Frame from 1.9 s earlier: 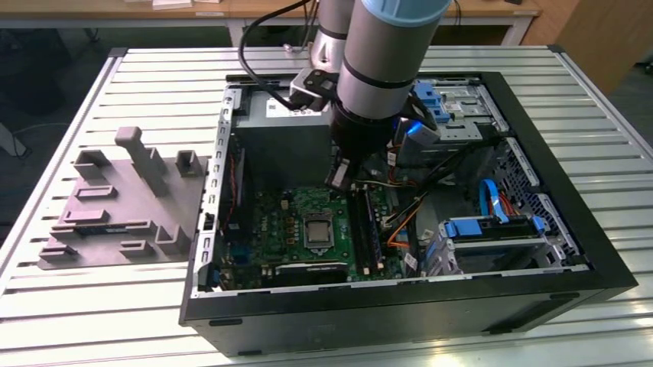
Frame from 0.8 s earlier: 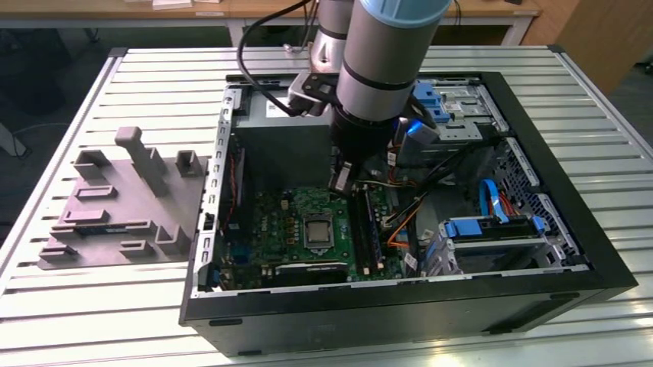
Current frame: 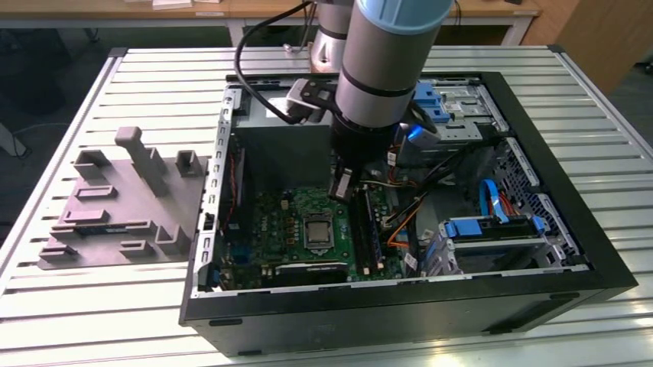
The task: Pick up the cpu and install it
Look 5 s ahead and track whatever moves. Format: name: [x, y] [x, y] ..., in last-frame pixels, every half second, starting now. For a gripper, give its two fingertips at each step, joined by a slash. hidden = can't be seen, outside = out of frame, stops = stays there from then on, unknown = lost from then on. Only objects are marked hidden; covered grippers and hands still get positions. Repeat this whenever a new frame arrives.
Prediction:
gripper: [344, 202]/[344, 203] [344, 203]/[344, 204] [344, 203]/[344, 204] [344, 203]/[344, 204] [343, 205]/[343, 205] [344, 207]/[343, 208] [344, 210]/[344, 210] [344, 210]/[344, 210] [344, 210]/[344, 211] stops

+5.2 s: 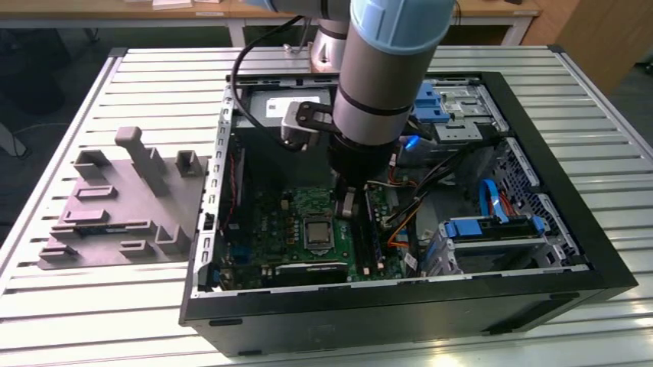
gripper: [344, 217]/[344, 218] [343, 219]/[343, 220] [343, 222]/[343, 222] [343, 224]/[343, 224] [344, 227]/[344, 227] [344, 229]/[344, 230] [344, 232]/[344, 232] [344, 234]/[344, 234] [344, 237]/[344, 238] stops

